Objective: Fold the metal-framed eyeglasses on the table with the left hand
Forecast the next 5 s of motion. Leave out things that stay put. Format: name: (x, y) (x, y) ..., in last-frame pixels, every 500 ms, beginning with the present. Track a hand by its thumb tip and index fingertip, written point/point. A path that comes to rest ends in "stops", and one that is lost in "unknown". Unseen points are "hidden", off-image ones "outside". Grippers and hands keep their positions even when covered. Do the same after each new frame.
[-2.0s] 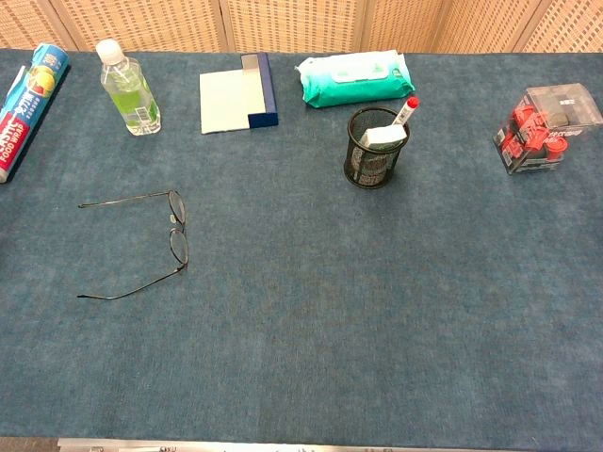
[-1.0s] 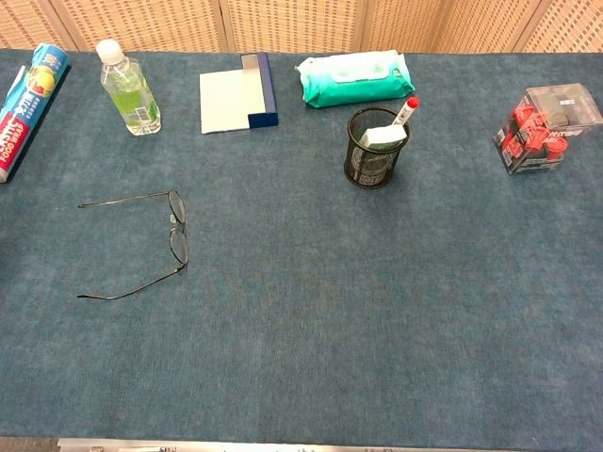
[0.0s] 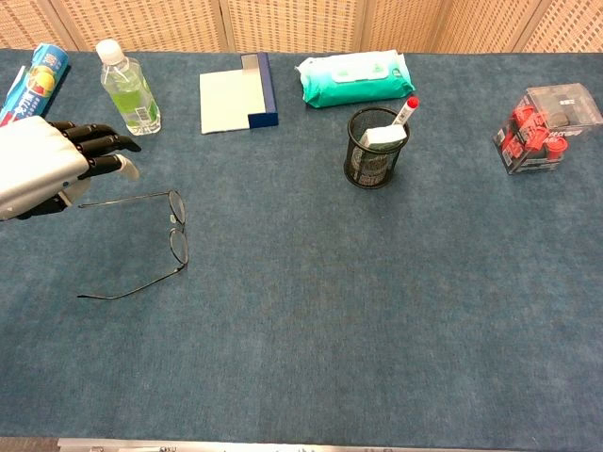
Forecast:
metal-framed eyeglasses: (139, 243) (139, 243) (139, 243) (139, 243) (137, 242) (117, 248) (92, 258) (72, 268) (66, 271) (65, 272) (61, 276)
five-fingered robot hand: (88, 182)/(137, 177) (110, 186)/(171, 175) (126, 203)/(186, 199) (131, 205)/(187, 200) (125, 202)/(175, 197) (115, 202)/(154, 203) (104, 202)/(133, 208) (86, 200)/(106, 207) (73, 198)/(92, 205) (72, 205)/(95, 212) (52, 210)/(71, 218)

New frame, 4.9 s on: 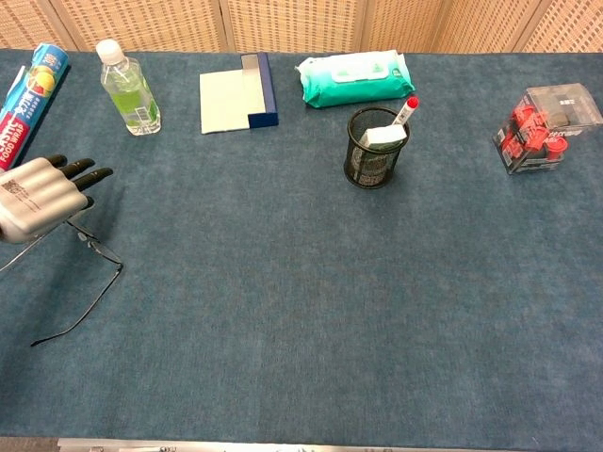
five-fingered robot hand: (57, 210)/(75, 218) (35, 212)/(51, 220) (15, 195)/(33, 209) (2, 212)/(12, 228) (2, 223)/(23, 247) (16, 224)/(43, 246) (26, 225)/(57, 245) (28, 224)/(60, 242) (31, 222)/(62, 240) (24, 226)/(54, 245) (23, 224)/(50, 246)

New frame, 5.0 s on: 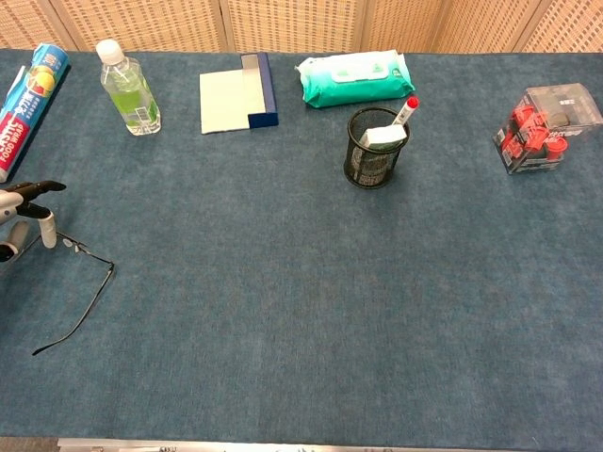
metal-framed eyeglasses: (53, 281) (54, 273) (63, 253) (101, 209) (97, 212) (84, 223) (89, 218) stops
five-fingered robot hand: (23, 224)/(50, 246) (35, 224)/(61, 243) (58, 218)/(83, 239) (84, 215)/(113, 231) (75, 184)/(108, 202) (27, 153)/(82, 153) outside outside outside (27, 162)/(35, 81) (40, 165)/(49, 84)

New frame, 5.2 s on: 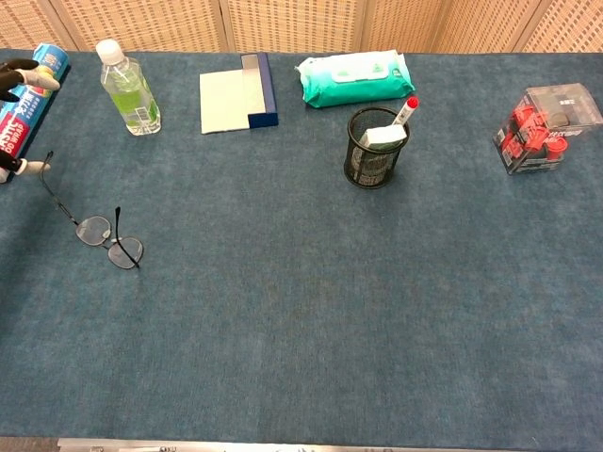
metal-framed eyeglasses: (95, 219) (107, 230) (115, 238) (117, 241) (120, 250) (124, 269) (126, 282) (126, 288) (120, 293) (130, 290) (137, 288)
five-fingered robot hand: (48, 168)/(58, 87) (63, 175)/(75, 95) (68, 180)/(83, 98) (72, 172)/(86, 91) (86, 186)/(105, 101) (97, 214)/(121, 127) (108, 241)/(134, 156) (117, 266)/(146, 187) (122, 279)/(154, 204) (130, 278)/(165, 203) (136, 272)/(173, 194)

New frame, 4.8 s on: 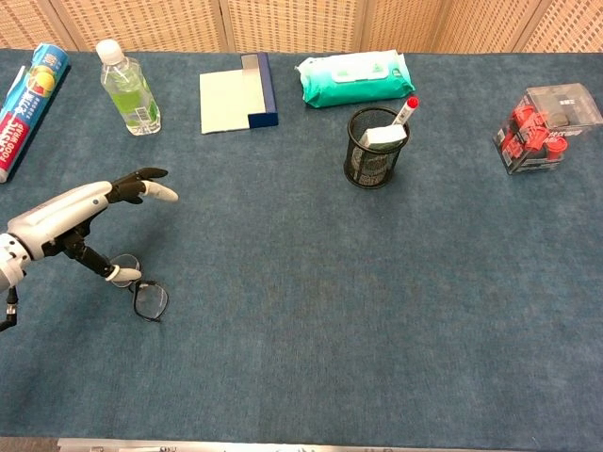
five-fingered robot hand: (139, 275)/(176, 198) (132, 267)/(169, 189) (137, 278)/(172, 201) (142, 286)/(175, 212) (130, 265)/(168, 182) (110, 260)/(157, 171) (107, 276)/(158, 177) (119, 305)/(175, 204) (143, 301)/(201, 204) (140, 278)/(192, 183) (140, 266)/(187, 176)

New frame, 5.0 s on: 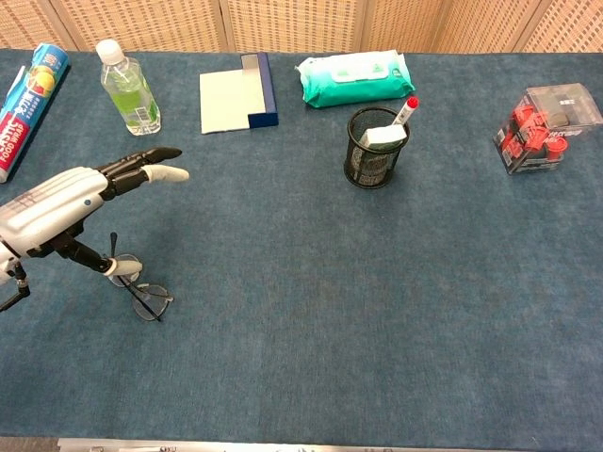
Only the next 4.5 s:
five-fingered robot hand: (140, 266)/(187, 176) (137, 258)/(179, 170) (130, 256)/(169, 172) (128, 259)/(166, 176) (117, 260)/(155, 177) (114, 266)/(151, 185) (119, 270)/(154, 194) (106, 258)/(143, 171) (57, 211)/(94, 114) outside

